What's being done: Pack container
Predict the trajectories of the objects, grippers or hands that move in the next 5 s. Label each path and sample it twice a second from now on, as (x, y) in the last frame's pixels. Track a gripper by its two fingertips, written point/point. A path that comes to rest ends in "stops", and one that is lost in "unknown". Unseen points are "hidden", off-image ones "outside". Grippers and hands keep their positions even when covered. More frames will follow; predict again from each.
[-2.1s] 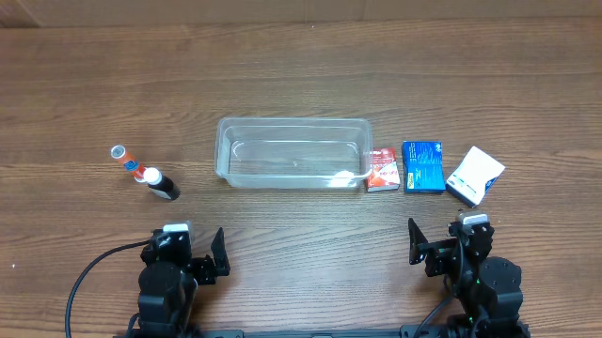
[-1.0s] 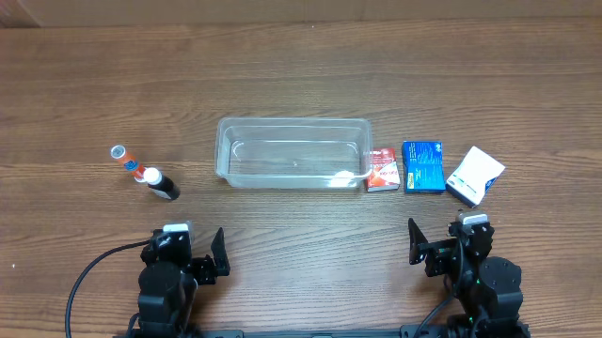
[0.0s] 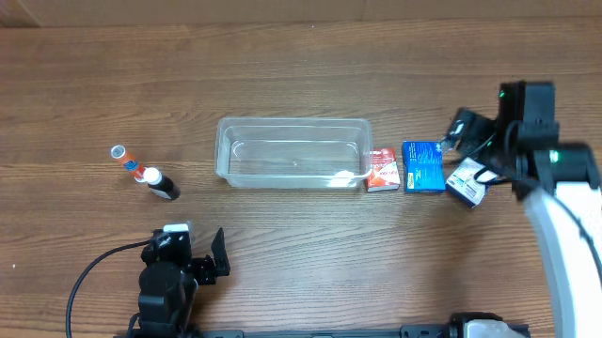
white box: (475, 176) (475, 177) (448, 174) (336, 145) (340, 164) (340, 164) (340, 164) (340, 165) (342, 168) (345, 167) (340, 167)
blue box: (423, 166) (423, 166) (423, 166) hidden (423, 166) (424, 167) (409, 159) (331, 132) (305, 163) (305, 166) (300, 166)
robot's right gripper: (459, 130)/(506, 153) (460, 158)/(497, 181) (464, 152)/(487, 164) (325, 151)/(349, 152) (358, 112)/(409, 119) (411, 156)/(454, 160) (415, 176)/(446, 182) (296, 153)/(331, 150) (286, 169)/(322, 171) (345, 121)/(393, 128) (372, 155)/(409, 162)

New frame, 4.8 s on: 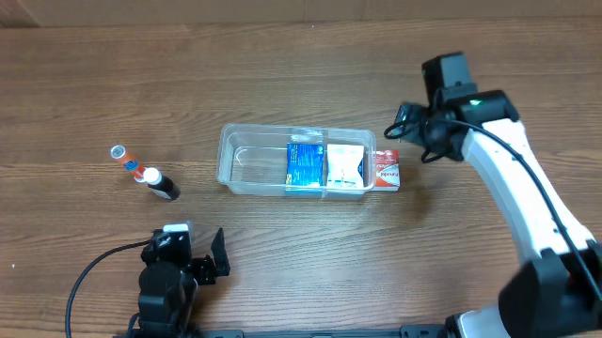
clear plastic container: (296, 161) (283, 161) (280, 161) (280, 161) (280, 161) (285, 163) (327, 157) stops
white box: (345, 167) (332, 167) (329, 167) (329, 167) (329, 167) (334, 168) (372, 155) stops
blue box: (305, 166) (293, 166) (292, 166) (292, 166) (292, 166) (296, 169) (336, 161) stops
red box: (384, 170) (383, 170) (391, 170) (403, 153) (309, 158) (258, 165) (296, 164) (298, 164) stops
robot's right gripper: (396, 136)/(437, 148) (365, 161)/(407, 163) (378, 173)/(411, 177) (390, 150)/(417, 154) (257, 153)/(283, 151) (239, 173)/(265, 174) (281, 166)/(314, 165) (286, 138)/(288, 138) (276, 171)/(276, 171) (284, 164)/(287, 164) (369, 67)/(424, 72)

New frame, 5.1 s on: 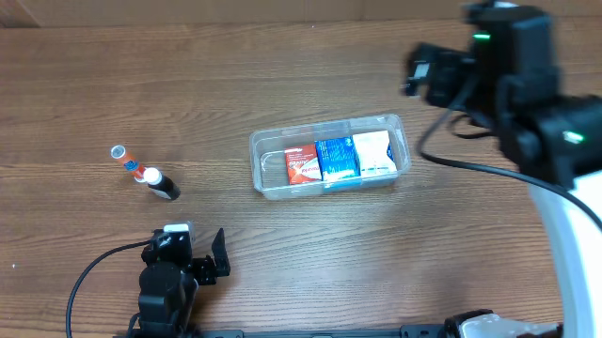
orange tube: (129, 163) (129, 163) hidden hidden hidden (168, 146) (256, 114) (274, 139) (272, 144) stops
robot's left gripper: (174, 235)/(221, 232) (167, 225)/(215, 222) (121, 166)/(184, 156) (85, 186)/(124, 155) (116, 164)/(139, 151) (104, 140)/(114, 134) (258, 106)/(270, 108) (266, 137)/(276, 139) (257, 137)/(280, 140) (155, 135)/(208, 126) (150, 187)/(177, 175)
robot's right gripper: (425, 59)/(483, 74) (453, 85)/(511, 104) stops

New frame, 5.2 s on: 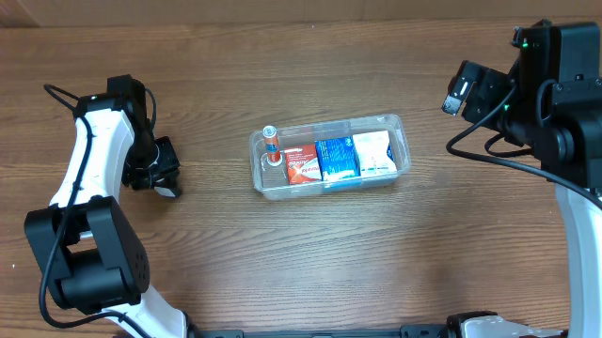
dark bottle with white cap: (162, 184) hidden hidden hidden (271, 168) stops
robot's left gripper: (157, 187)/(173, 180) (166, 171)/(177, 167) (275, 172)/(287, 174) (271, 172)/(283, 174) (268, 175)/(279, 176) (270, 172)/(281, 173) (266, 176)/(285, 177) (262, 180)/(281, 181) (123, 162)/(185, 145) (101, 168)/(163, 145) (102, 168)/(164, 145)
robot's right gripper: (453, 85)/(511, 104) (453, 85)/(511, 104) (453, 85)/(511, 104) (453, 85)/(511, 104) (453, 85)/(511, 104) (453, 85)/(511, 104) (453, 85)/(511, 104) (453, 85)/(511, 104) (453, 85)/(511, 104) (453, 85)/(511, 104) (475, 95)/(539, 109)

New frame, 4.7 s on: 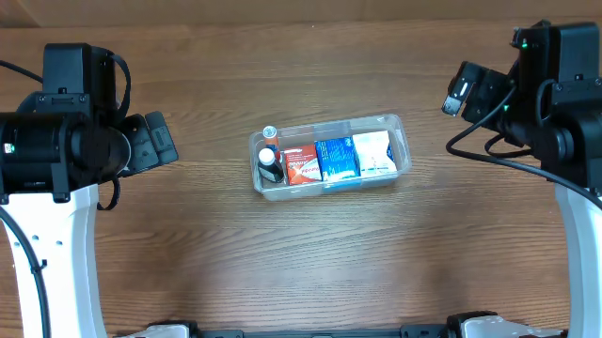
robot's left gripper: (102, 168)/(164, 145) (102, 168)/(164, 145) (103, 168)/(165, 145) (103, 168)/(165, 145) (103, 168)/(165, 145) (124, 169)/(185, 161) (175, 226)/(223, 226) (180, 228)/(227, 230) stops
robot's right gripper: (453, 87)/(512, 106) (475, 165)/(535, 175) (434, 221)/(482, 228) (430, 227)/(476, 234) stops

